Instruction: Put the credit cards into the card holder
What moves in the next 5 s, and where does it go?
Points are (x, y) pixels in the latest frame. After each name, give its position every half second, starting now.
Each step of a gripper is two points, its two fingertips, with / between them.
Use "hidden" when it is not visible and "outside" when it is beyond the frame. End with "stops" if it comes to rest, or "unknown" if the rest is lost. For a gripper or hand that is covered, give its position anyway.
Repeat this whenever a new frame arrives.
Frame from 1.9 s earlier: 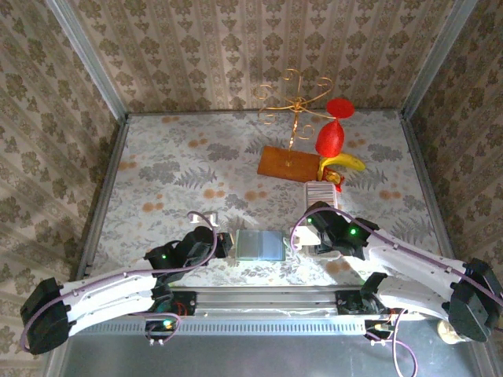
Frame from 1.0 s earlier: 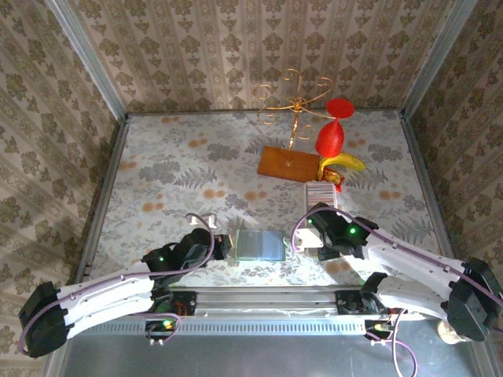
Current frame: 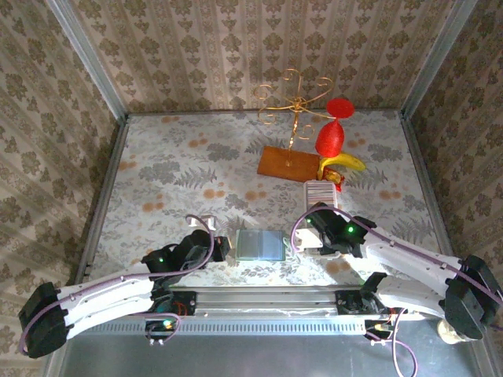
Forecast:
pale credit card: hidden hidden hidden hidden (302, 224) (282, 232) (266, 238) (265, 241) stops
robot's left gripper: (228, 240)/(228, 240) (228, 240)/(229, 240) (229, 241)/(229, 241) (230, 242)/(230, 241) (231, 240)/(231, 240) (235, 240)/(239, 240) (236, 241)/(242, 241) (238, 242)/(242, 242) (238, 244)/(241, 243) stops
robot's right gripper: (321, 238)/(320, 228) (322, 236)/(321, 231) (322, 235)/(322, 232) (324, 241)/(324, 240) (307, 224)/(307, 224) (278, 232)/(278, 232) (269, 237)/(269, 237) (268, 239)/(268, 239) (268, 240)/(268, 240) (264, 240)/(264, 240) (268, 240)/(268, 240)

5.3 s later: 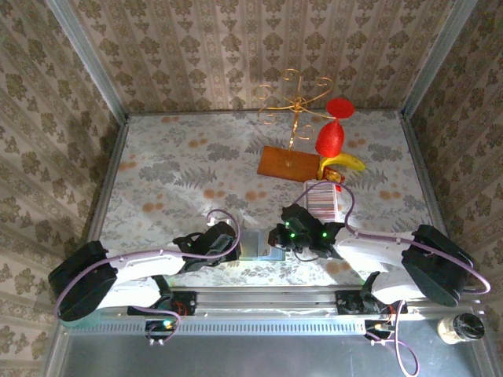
pale credit card: (265, 243) (261, 243) (259, 243) (259, 244) (258, 244) (257, 243) (256, 244) (256, 244) (254, 245) stops
robot's right gripper: (270, 240)/(270, 240) (267, 240)/(267, 240) (266, 242)/(266, 242) (264, 244)/(264, 244) (261, 242)/(261, 242) (262, 239)/(263, 239) (260, 243)/(265, 245) (264, 244)/(269, 245) (258, 245)/(261, 245) (259, 246)/(264, 247) (262, 241)/(265, 241)

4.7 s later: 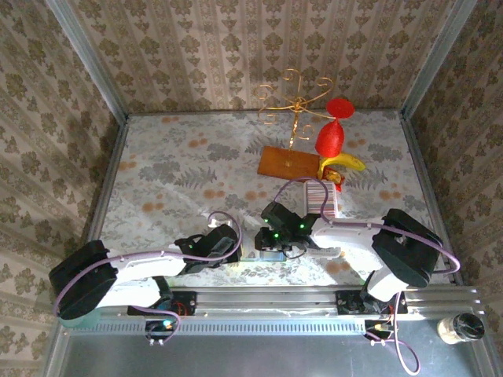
robot's left gripper: (239, 248)/(239, 248) (239, 248)/(239, 248) (239, 248)/(239, 248) (239, 248)/(239, 248) (239, 248)/(239, 248) (239, 249)/(239, 248) (239, 249)/(239, 249) (239, 249)/(239, 249) (238, 250)/(238, 250) (232, 249)/(233, 249) (220, 248)/(222, 247)
robot's right gripper: (258, 246)/(263, 246) (274, 239)/(278, 240) (283, 246)/(289, 246) (281, 246)/(289, 246) (281, 239)/(291, 240) (267, 247)/(277, 248) (267, 251)/(279, 251) (262, 250)/(273, 250) (254, 247)/(264, 249) (247, 245)/(256, 247) (239, 247)/(248, 249)

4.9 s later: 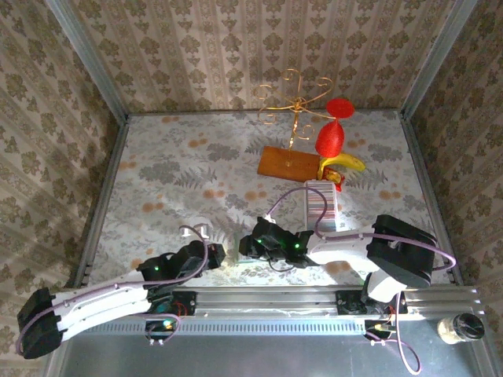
robot's left gripper: (222, 247)/(224, 247) (213, 250)/(216, 249) (215, 248)/(219, 246) (221, 247)/(227, 246) (224, 248)/(229, 247) (227, 250)/(230, 250) (230, 248)/(230, 248) (219, 243)/(219, 243) (212, 245)/(213, 245) (208, 245)/(209, 245) (216, 244)/(224, 242)
robot's right gripper: (242, 247)/(252, 249) (224, 240)/(234, 241) (254, 238)/(267, 238) (262, 251)/(277, 251) (262, 253)/(278, 253) (251, 250)/(266, 251) (244, 248)/(258, 250) (238, 246)/(252, 249) (230, 244)/(242, 249) (218, 237)/(232, 241) (271, 227)/(286, 201)

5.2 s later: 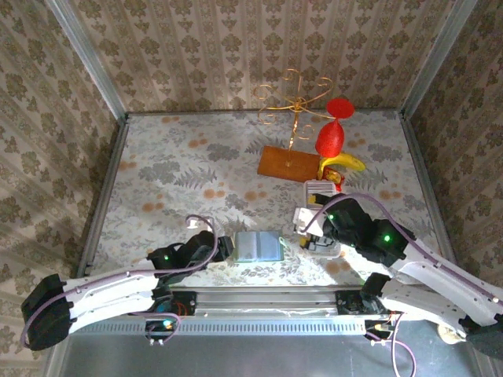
pale credit card: hidden hidden hidden hidden hidden hidden hidden hidden (300, 226) (287, 232) (273, 239)
robot's left gripper: (218, 242)/(230, 240) (220, 242)/(234, 239) (223, 245)/(236, 243) (227, 245)/(235, 243) (228, 245)/(235, 244) (229, 246)/(235, 245) (229, 246)/(234, 245) (229, 245)/(232, 245) (228, 241)/(232, 241) stops
robot's right gripper: (301, 235)/(309, 204) (322, 246)/(317, 217) (320, 242)/(315, 214) (322, 240)/(319, 221) (323, 238)/(321, 228) (323, 235)/(323, 231) (324, 242)/(323, 240) (320, 246)/(320, 246) (302, 227)/(302, 227) (290, 227)/(290, 227) (275, 233)/(275, 233)

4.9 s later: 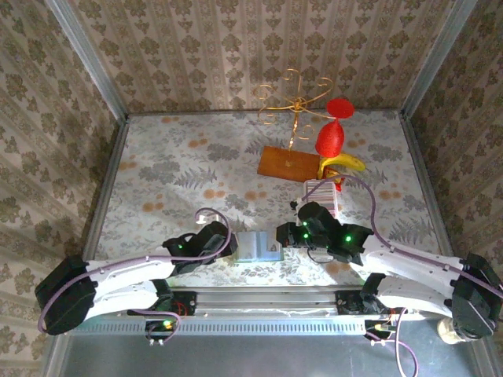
pale credit card: (274, 238) (269, 241) (263, 243) stops
robot's right gripper: (277, 234)/(277, 234) (271, 237)/(271, 237) (266, 239)/(266, 239) (264, 240)/(264, 240) (264, 241)/(264, 241) (266, 241)/(266, 241) (268, 241)/(268, 241) (267, 242)/(267, 242) (266, 243)/(266, 243) (264, 243)/(264, 243) (269, 242)/(269, 242)

